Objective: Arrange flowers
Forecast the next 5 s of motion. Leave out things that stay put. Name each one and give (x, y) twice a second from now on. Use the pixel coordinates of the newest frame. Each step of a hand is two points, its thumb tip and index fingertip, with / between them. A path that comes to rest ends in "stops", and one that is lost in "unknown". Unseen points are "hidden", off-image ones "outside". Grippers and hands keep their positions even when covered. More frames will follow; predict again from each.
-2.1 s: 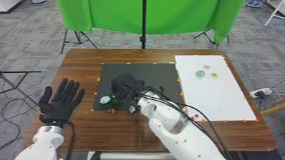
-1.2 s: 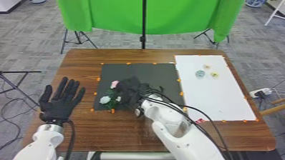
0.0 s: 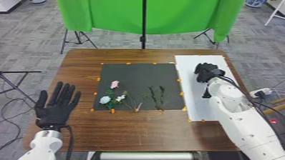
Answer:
blue-green flower head: hidden hidden (154, 81) (139, 93) (138, 97) (139, 100) (139, 102) (140, 104) stops
left robot hand: (44, 92)/(60, 83) (44, 92)/(60, 84) (46, 91)/(62, 82) (50, 88)/(66, 80) (52, 88)/(69, 80) (52, 89)/(68, 81) (50, 91)/(66, 83) stops
right robot hand: (199, 80)/(195, 72) (178, 78)/(174, 72) (156, 84)/(151, 78) (140, 97)/(135, 91) (138, 102)/(134, 96) (159, 95)/(156, 88) (187, 85)/(184, 78) (214, 76)/(212, 68) (211, 79)/(208, 73) (211, 77)/(210, 72) (212, 77)/(213, 71)

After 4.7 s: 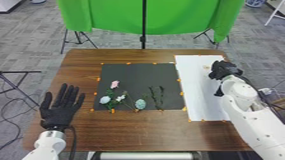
left robot hand: (49, 93)/(65, 84) (50, 93)/(65, 85) (50, 93)/(66, 85) (51, 92)/(67, 84) (51, 92)/(67, 83) (50, 92)/(66, 83) (50, 92)/(65, 84) (50, 92)/(66, 84) (52, 91)/(68, 83) (55, 90)/(70, 82) (55, 91)/(70, 83)
right robot hand: (211, 77)/(212, 70) (213, 78)/(213, 72) (201, 81)/(200, 75) (169, 87)/(166, 82) (155, 91)/(151, 86) (154, 93)/(151, 86) (161, 85)/(159, 77) (186, 71)/(184, 62) (203, 71)/(201, 62) (205, 75)/(202, 69) (197, 78)/(194, 75)

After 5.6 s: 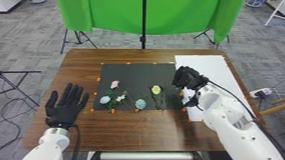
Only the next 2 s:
left robot hand: (55, 92)/(70, 84) (56, 92)/(71, 84) (56, 92)/(71, 84) (51, 88)/(67, 79) (45, 81)/(61, 70)
right robot hand: (176, 86)/(174, 83) (170, 99)/(166, 96) (169, 96)/(164, 92) (181, 85)/(179, 74) (199, 73)/(201, 54)

